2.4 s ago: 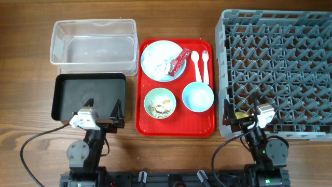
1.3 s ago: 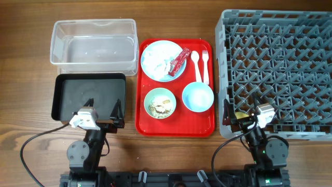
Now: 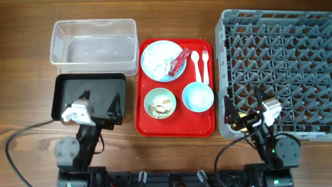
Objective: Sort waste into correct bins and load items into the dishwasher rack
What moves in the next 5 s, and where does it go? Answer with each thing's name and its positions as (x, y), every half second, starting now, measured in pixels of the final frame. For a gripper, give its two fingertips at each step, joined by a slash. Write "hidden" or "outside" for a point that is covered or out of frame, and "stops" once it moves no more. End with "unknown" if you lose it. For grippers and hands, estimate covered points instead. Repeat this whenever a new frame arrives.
crumpled white napkin: (157, 62) (157, 62) (157, 62) (157, 62) (159, 63) (162, 64) (167, 66) (173, 67) (152, 52) hidden (104, 55)
red wrapper: (179, 61) (179, 61) (179, 61) (179, 61) (179, 61) (175, 58) hidden hidden hidden hidden (116, 47)
robot's left gripper: (90, 90)/(118, 93) (104, 49)/(133, 57) (156, 43)/(180, 54) (162, 48)/(183, 60) (160, 57)/(180, 67) (164, 64)/(175, 68) (174, 68)/(174, 68) (183, 71)/(183, 71) (158, 47)/(158, 47) (119, 23)/(119, 23) (97, 52)/(114, 42)
robot's right gripper: (226, 96)/(253, 86) (225, 77)/(252, 70) (222, 72)/(249, 69) (219, 80)/(243, 78) stops

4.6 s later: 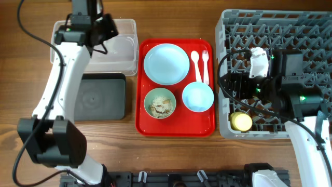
green bowl: (160, 103) (160, 103) (160, 103) (160, 103) (160, 103) (160, 103) (160, 103) (161, 100) (160, 100) (141, 100) (103, 96)
rice and food scraps: (161, 106) (161, 106) (161, 106) (161, 106) (161, 106) hidden hidden hidden hidden (141, 103) (100, 99)
robot's left gripper: (109, 28)/(109, 28) (96, 51)/(115, 41) (103, 49)/(127, 41) (141, 73)/(165, 73) (171, 99)/(182, 101) (171, 107)/(181, 111) (173, 107)/(177, 109) (176, 107)/(176, 107) (174, 108)/(175, 108) (155, 97)/(155, 97) (111, 88)/(111, 87)

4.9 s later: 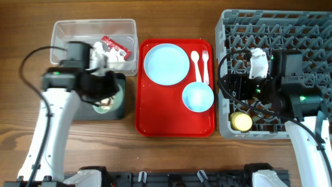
green bowl: (106, 97) (88, 92) (91, 84) (94, 80) (106, 84) (132, 91) (158, 99) hidden (161, 103) stops
rice and food scraps: (105, 99) (83, 97) (86, 99) stops
robot's left gripper: (119, 89)/(119, 89) (90, 83)/(90, 83) (87, 75)/(87, 75) (84, 71)/(84, 71) (86, 73)/(86, 73) (125, 75)/(125, 75) (174, 96)/(174, 96) (174, 106)/(174, 106) (172, 103)/(182, 105) (144, 86)/(161, 84) (98, 86)/(118, 74)
robot's right gripper: (218, 82)/(243, 81) (218, 82)/(243, 81) (218, 82)/(243, 81) (218, 81)/(243, 79) (218, 80)/(243, 79) (218, 79)/(243, 77) (218, 79)/(243, 77) (218, 79)/(243, 77) (218, 79)/(243, 77) (212, 76)/(232, 79) (167, 99)/(184, 97)

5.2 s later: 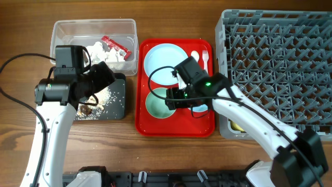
green bowl: (161, 103) (161, 104) (162, 106) (162, 108) (193, 81) (227, 51) (261, 22) (253, 28) (241, 38) (236, 38) (236, 38)
robot's right gripper: (167, 103)/(182, 101) (170, 106)/(178, 106) (173, 105)/(176, 105) (176, 108)/(176, 108) (205, 84)/(205, 84) (266, 18)/(266, 18) (272, 21)/(272, 21) (259, 24)/(259, 24) (240, 29)/(257, 21) (210, 34)/(227, 23) (195, 48)/(222, 38)

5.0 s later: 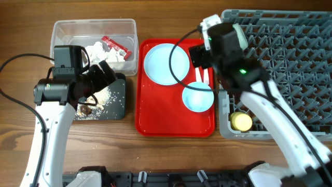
light blue bowl: (198, 97) (198, 97) (198, 97) (198, 97) (191, 103) (215, 74) (244, 54) (259, 57) (261, 61) (260, 64) (258, 65)
robot's right gripper: (193, 50)/(221, 40) (195, 90)/(208, 92) (200, 110)/(211, 114) (199, 110)/(208, 115) (202, 113)/(202, 113) (214, 82)/(215, 82) (288, 62)/(288, 62) (271, 57)/(272, 57) (264, 60)/(265, 60) (267, 63)/(267, 63) (265, 65)/(265, 65)

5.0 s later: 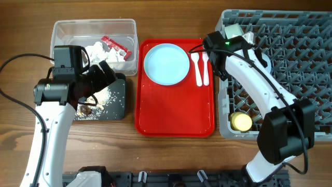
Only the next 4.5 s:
light blue bowl: (258, 65) (263, 65) (262, 61) (257, 65) (245, 72) hidden (239, 78) stops
robot's right gripper: (265, 65)/(265, 65) (272, 64)/(272, 64) (267, 56)/(268, 56) (267, 60)/(267, 60) (243, 69)/(254, 59) (223, 68)/(244, 52) (177, 62)/(201, 48) (171, 55)/(188, 56) (181, 75)/(191, 77) (185, 78)/(185, 78)

